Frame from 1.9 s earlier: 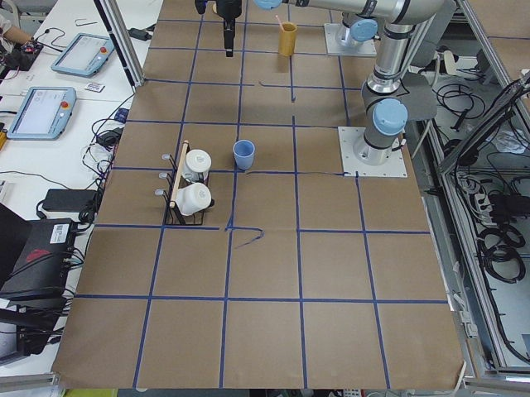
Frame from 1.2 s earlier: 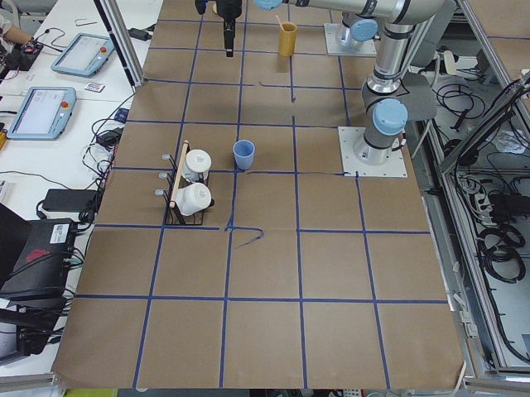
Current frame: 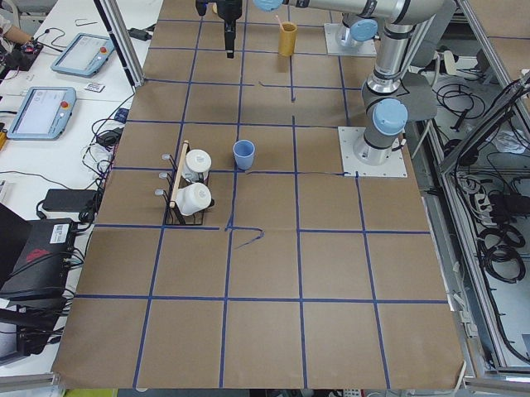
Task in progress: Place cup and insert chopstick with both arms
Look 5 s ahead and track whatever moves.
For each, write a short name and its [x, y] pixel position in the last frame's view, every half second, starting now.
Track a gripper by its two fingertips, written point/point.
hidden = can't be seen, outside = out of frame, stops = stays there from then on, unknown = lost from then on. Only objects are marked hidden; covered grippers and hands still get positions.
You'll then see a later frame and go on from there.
light blue cup: [243, 155] [243, 155] [243, 155] [243, 155] [243, 155] [243, 155] [241, 150] [240, 115] [240, 83] [241, 74] [240, 72]
robot's left gripper: [231, 59]/[231, 42] [232, 61]/[232, 44] [234, 68]/[235, 52] [238, 114]/[239, 97] [241, 145]/[244, 130] [247, 153]/[249, 141] [245, 144]/[245, 144] [236, 108]/[235, 107] [241, 70]/[240, 69] [241, 64]/[240, 64] [238, 67]/[236, 64]
robot's right gripper: outside outside outside outside outside outside [273, 2]/outside [271, 10]/outside [272, 21]/[269, 9] [272, 23]/[269, 11] [276, 26]/[272, 14]

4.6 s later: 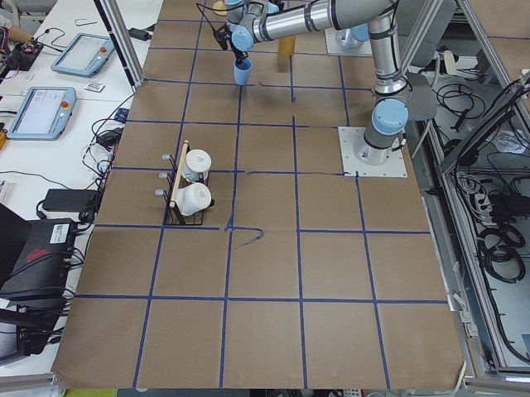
robot's left gripper: [240, 65]/[239, 64] [239, 68]/[235, 63] [235, 62]/[227, 48] [226, 59]/[225, 43] [243, 69]/[246, 53] [246, 72]/[247, 56] [247, 70]/[248, 53] stops
robot's right gripper: [272, 23]/[269, 11] [277, 27]/[273, 16] [277, 24]/[275, 17] [277, 22]/[275, 16] [277, 23]/[275, 17] [276, 22]/[275, 19] [275, 20]/[275, 19] [274, 10]/[274, 9] outside outside outside

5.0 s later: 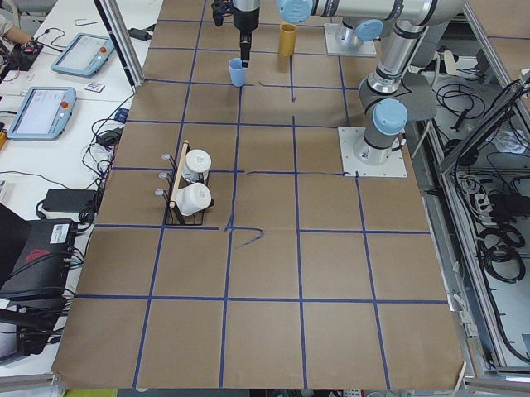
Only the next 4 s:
pink chopstick: hidden hidden hidden [231, 43] [231, 49] [230, 57] [229, 65] stops
robot's right gripper: outside [225, 4]/[225, 3] [224, 16]/[224, 15] [226, 22]/[225, 21] [228, 27]/[226, 24] [232, 21]/[229, 12] [251, 10]/[249, 1] outside outside

